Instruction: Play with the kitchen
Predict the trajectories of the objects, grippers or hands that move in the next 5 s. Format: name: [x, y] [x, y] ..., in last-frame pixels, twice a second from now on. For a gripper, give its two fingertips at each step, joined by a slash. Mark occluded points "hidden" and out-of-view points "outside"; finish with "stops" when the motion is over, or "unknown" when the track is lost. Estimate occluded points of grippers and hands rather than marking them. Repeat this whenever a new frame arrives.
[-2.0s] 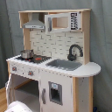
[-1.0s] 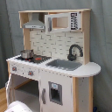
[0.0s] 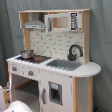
white oven door with window: [11, 96] [16, 97] [20, 97] [22, 97] [24, 97] [25, 96] stops
white robot gripper: [8, 90]/[9, 102] [18, 90]/[20, 101] [24, 88]/[25, 99] [27, 86]/[29, 96] [31, 83]/[32, 94] [29, 81]/[30, 92] [22, 82]/[25, 94] [17, 82]/[21, 94] [15, 80]/[19, 91] [13, 77]/[18, 89] [13, 74]/[19, 86]

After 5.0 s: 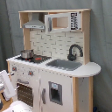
white robot gripper: [13, 74]/[19, 86] [16, 73]/[22, 85] [19, 72]/[26, 83] [22, 71]/[29, 82] [26, 71]/[32, 80] [27, 70]/[33, 80] [28, 69]/[33, 79] [28, 69]/[33, 77] [29, 71]/[32, 75] [29, 71]/[33, 74] [29, 72]/[33, 74]

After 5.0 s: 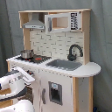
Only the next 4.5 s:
white robot gripper: [29, 72]/[33, 74] [28, 72]/[33, 74] [28, 72]/[33, 73] [28, 73]/[33, 73] [29, 73]/[33, 72] [29, 74]/[32, 72] [29, 74]/[33, 72] [28, 73]/[32, 72] [27, 72]/[33, 73] [26, 71]/[33, 73]

